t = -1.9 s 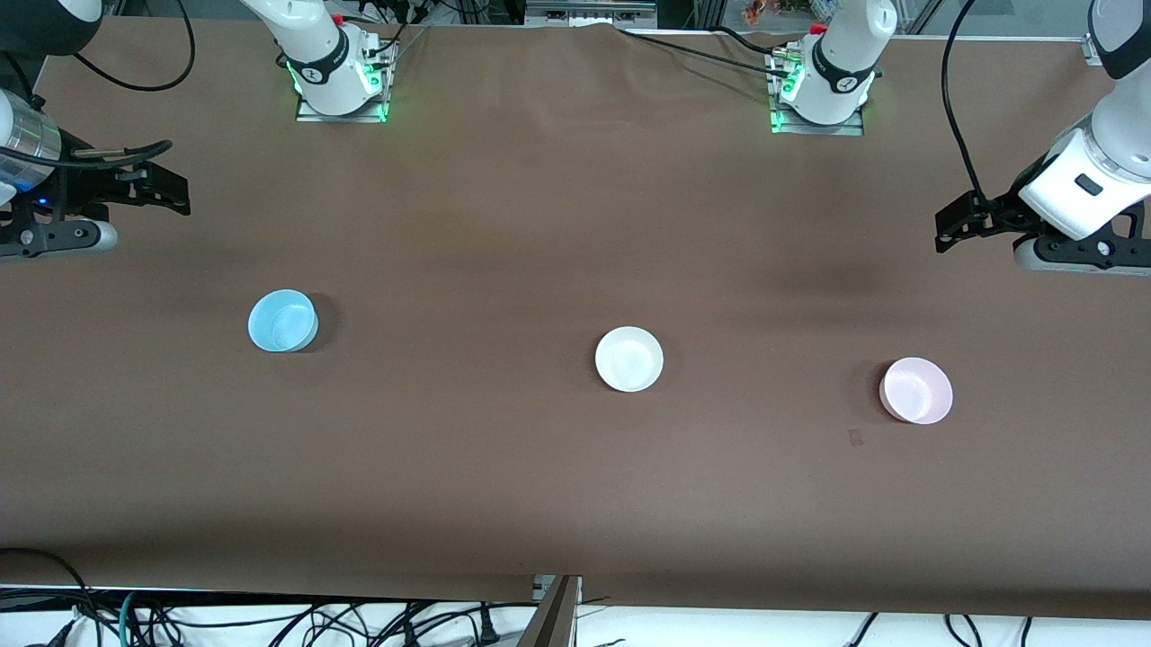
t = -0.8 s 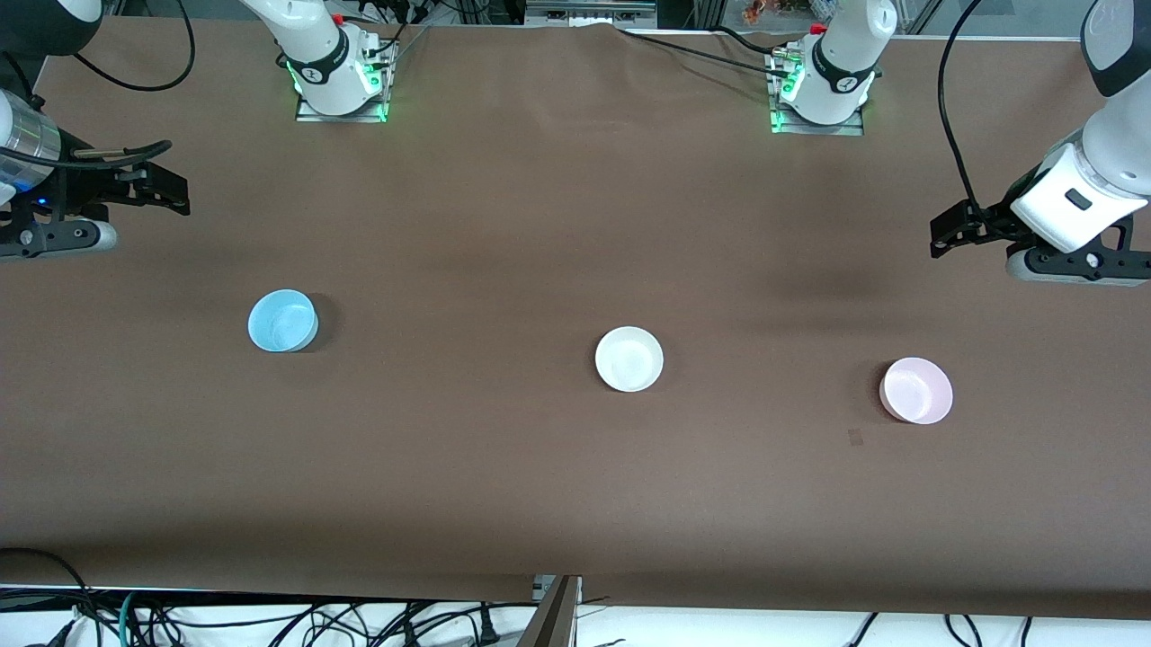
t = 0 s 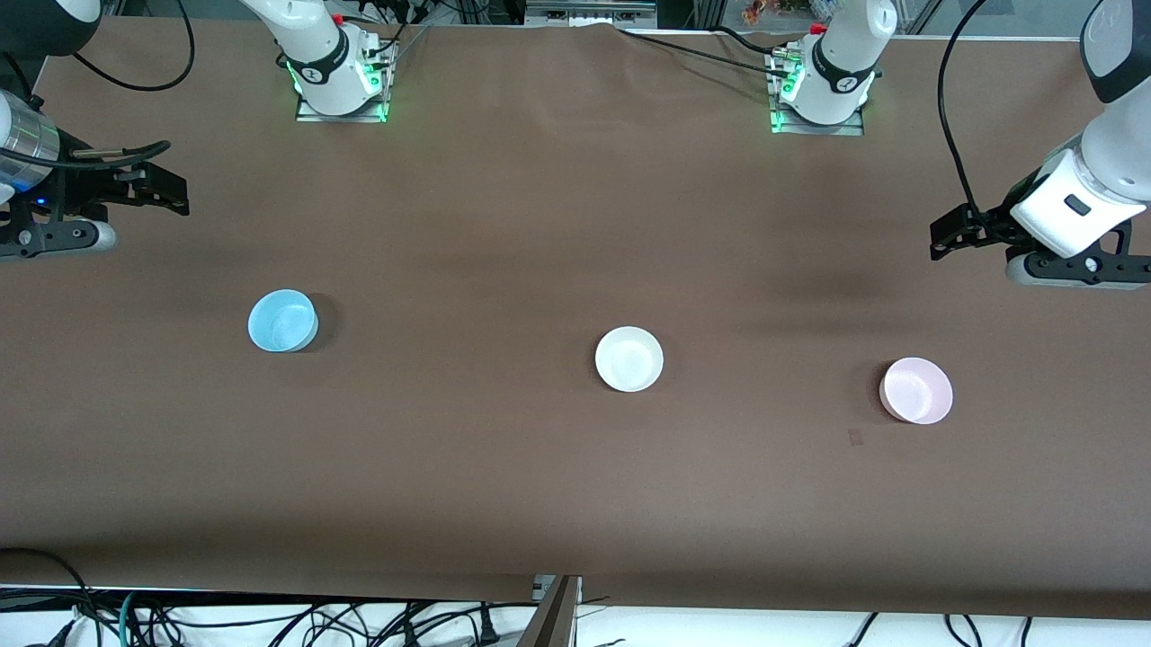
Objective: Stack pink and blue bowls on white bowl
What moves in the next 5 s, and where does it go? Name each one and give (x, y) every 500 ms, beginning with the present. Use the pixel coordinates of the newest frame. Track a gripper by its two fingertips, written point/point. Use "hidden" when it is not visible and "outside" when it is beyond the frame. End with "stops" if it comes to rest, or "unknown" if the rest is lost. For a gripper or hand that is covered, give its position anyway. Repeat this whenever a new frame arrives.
pink bowl: (915, 390) (915, 390) (915, 390) (915, 390) (915, 390) (915, 390) (909, 385) (883, 383) (767, 361) (657, 347) (629, 353)
robot's left gripper: (935, 253)/(1004, 256) (939, 284)/(1006, 286) (973, 326)/(1043, 333) (951, 377)/(1007, 403) (932, 390)/(978, 422) (916, 390)/(952, 414) (929, 402)/(932, 404) (907, 404)/(908, 405) (789, 377)/(790, 378) (674, 348)/(676, 348) (662, 356)/(663, 356)
robot's right gripper: (108, 215)/(182, 209) (108, 215)/(182, 209) (108, 216)/(182, 209) (108, 216)/(182, 209) (108, 216)/(182, 209) (122, 232)/(194, 224) (132, 245)/(201, 238) (140, 253)/(208, 245) (136, 271)/(203, 266) (140, 302)/(202, 299) (167, 311)/(220, 311)

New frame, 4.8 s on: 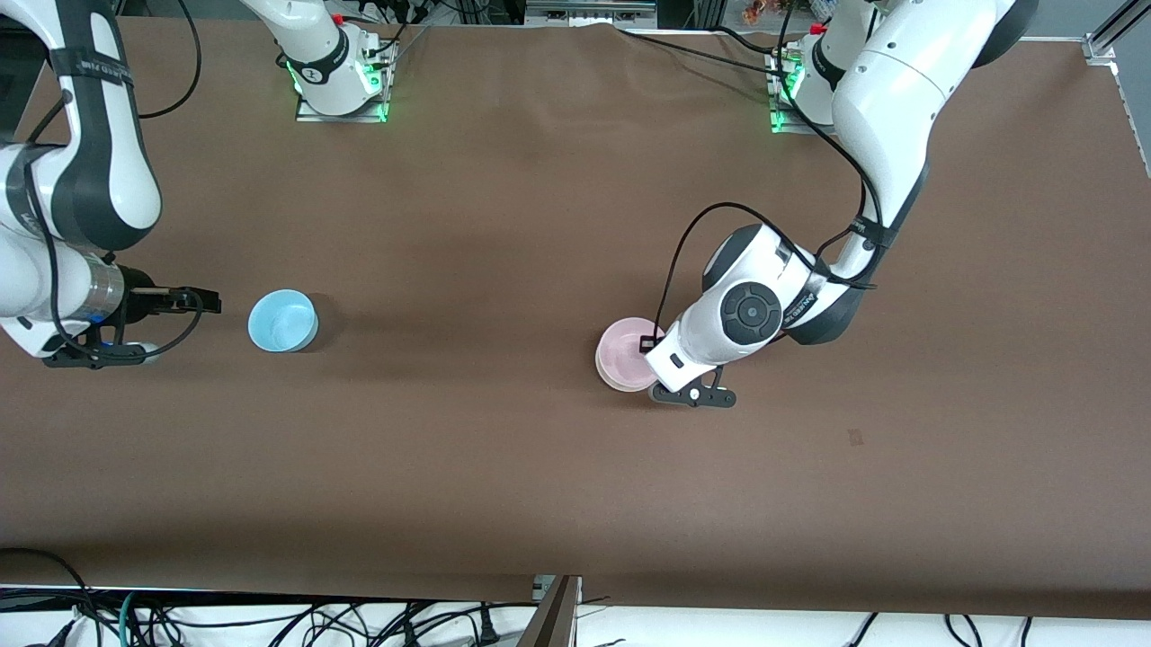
blue bowl: (282, 320) (282, 320) (282, 320) (282, 320) (282, 320) (282, 320) (282, 320) (281, 321) (280, 324) (303, 327) (372, 324)
robot's left gripper: (663, 354)/(665, 354) (658, 358)/(660, 358) (658, 360)/(660, 361) (660, 358)/(662, 358) (659, 356)/(661, 356) (654, 355)/(666, 357) (655, 353)/(702, 357) (766, 330)/(828, 329) (878, 286)/(949, 292) (952, 266)/(1028, 277) (942, 250)/(1018, 262)
robot's right gripper: (158, 308)/(214, 307) (192, 317)/(241, 319) (210, 318)/(254, 321) (215, 316)/(258, 319) (223, 319)/(264, 321) (225, 319)/(265, 321) (232, 320)/(263, 321) (244, 320)/(257, 321) (248, 323)/(249, 323) (259, 331)/(260, 331) (339, 327)/(340, 327)

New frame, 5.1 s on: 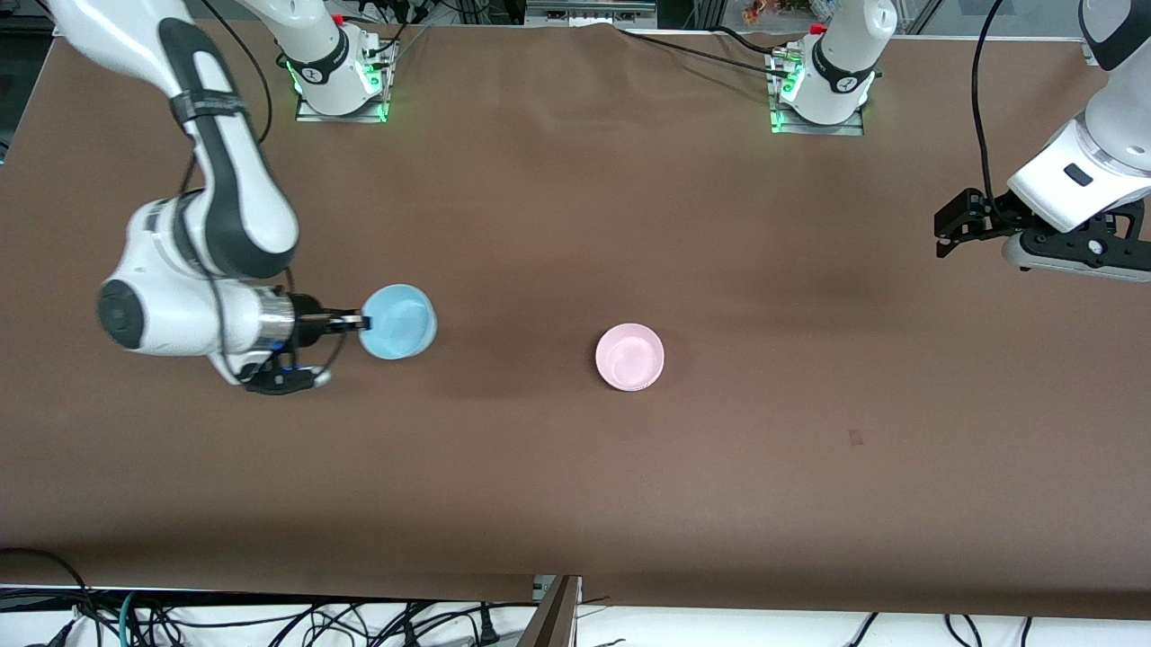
blue bowl: (397, 322) (502, 325) (591, 333) (624, 342) (629, 346) (631, 346) (631, 345) (630, 345) (629, 347) stops
robot's right gripper: (367, 324)/(367, 323) (469, 324)/(470, 324) (568, 325)/(569, 325) (598, 332)/(599, 332) (601, 337)/(602, 337) (602, 336)/(602, 336) (604, 335)/(604, 335) (603, 336)/(604, 336) (601, 337)/(602, 337) (589, 339)/(605, 345) (558, 330)/(603, 346)

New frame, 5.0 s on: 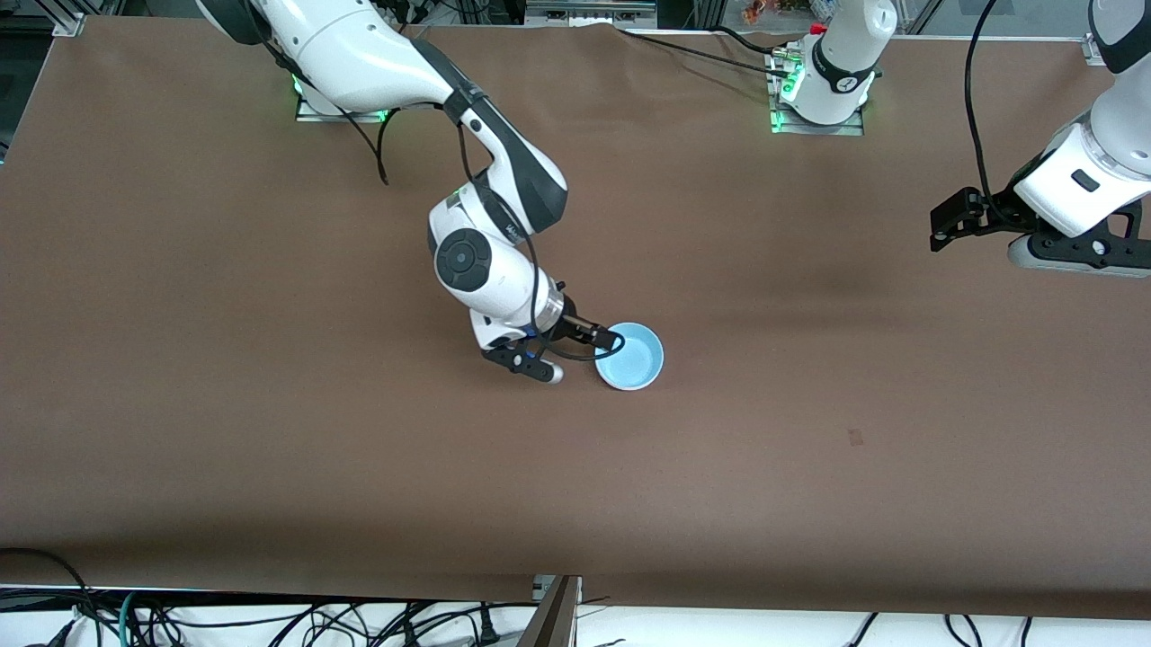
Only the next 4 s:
robot's right gripper: (560, 330)/(604, 346) (492, 339)/(544, 345) (379, 330)/(435, 325) (259, 307)/(320, 300) (167, 265)/(236, 257) (127, 236)/(201, 228) (90, 204)/(169, 197) (96, 190)/(174, 186) (81, 195)/(158, 191)

